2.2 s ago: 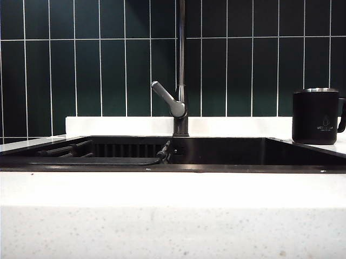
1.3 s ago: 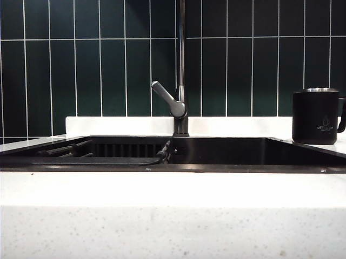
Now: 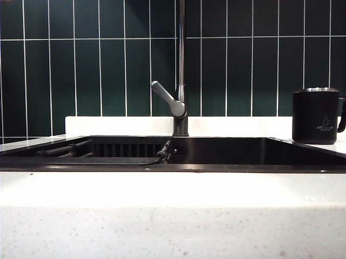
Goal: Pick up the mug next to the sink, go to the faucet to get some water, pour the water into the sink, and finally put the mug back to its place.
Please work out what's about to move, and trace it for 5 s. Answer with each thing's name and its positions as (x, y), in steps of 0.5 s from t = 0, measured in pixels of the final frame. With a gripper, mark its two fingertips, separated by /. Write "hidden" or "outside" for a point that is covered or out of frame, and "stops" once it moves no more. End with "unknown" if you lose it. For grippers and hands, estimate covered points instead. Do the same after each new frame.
black mug with steel rim: (317, 116) (317, 116) (317, 116) (317, 116) (317, 116) (316, 116) (314, 115) (314, 114) (294, 79) (247, 39) (205, 29)
robot's left gripper: outside (53, 47)/(61, 43) (75, 67)/(82, 64) (90, 68)/(98, 65) (93, 70)/(101, 66) (93, 70)/(101, 66) (94, 77)/(102, 74) (94, 79)/(102, 76) (105, 74)/(111, 69) (128, 71)/(133, 68) (151, 88)/(155, 85)
robot's right gripper: outside outside outside outside outside (339, 118)/outside (331, 103)/outside (332, 103)/(337, 103) (324, 71)/(325, 71) (243, 37)/(244, 38) (223, 31)/(224, 32)

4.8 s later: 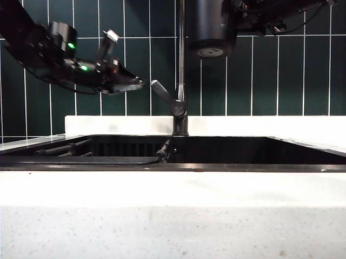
black mug with steel rim: (213, 24) (193, 36) (184, 28) (180, 25) (180, 26) (181, 29) (181, 31) (181, 32) (218, 48) (245, 68) (267, 81)
robot's left gripper: (141, 83)/(145, 80) (158, 90)/(162, 87) (157, 87)/(161, 85) (161, 83)/(163, 79) (162, 82)/(163, 79) (161, 83)/(164, 81) (161, 84)/(164, 81) (157, 87)/(163, 85) (153, 54)/(158, 49) (144, 15)/(149, 5) (136, 63)/(142, 56)
robot's right gripper: (224, 27)/(225, 27) (204, 45)/(205, 45) (191, 23)/(192, 23) (191, 31)/(192, 32) (191, 31)/(192, 32) (191, 35)/(192, 35) (190, 35)/(191, 36) (190, 36)/(191, 37) (213, 38)/(214, 38) (248, 54)/(249, 53) (260, 68)/(260, 67)

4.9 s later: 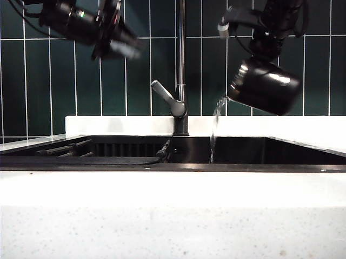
black mug with steel rim: (265, 86) (273, 64) (271, 55) (269, 54) (275, 60) (280, 66) (293, 77) (312, 98) (314, 106) (309, 109) (312, 113)
robot's left gripper: (141, 55)/(146, 46) (132, 42)/(138, 35) (131, 41)/(137, 34) (130, 40)/(136, 32) (130, 44)/(136, 35) (128, 54)/(135, 44) (140, 56)/(147, 46) (137, 59)/(145, 50) (136, 61)/(144, 52) stops
robot's right gripper: (254, 69)/(254, 68) (260, 51)/(259, 50) (245, 36)/(245, 35) (242, 38)/(241, 37) (271, 44)/(271, 43) (296, 55)/(297, 54) (323, 61)/(324, 61) (335, 82)/(336, 82) (339, 96)/(341, 96) (335, 104)/(345, 104) (340, 113)/outside

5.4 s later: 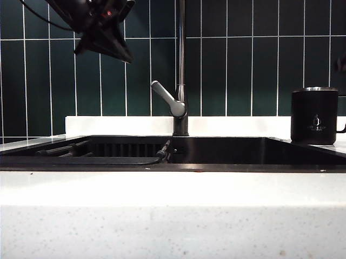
robot's left gripper: (134, 60)/(135, 59) (107, 15)/(107, 15) outside outside outside outside outside outside outside outside outside

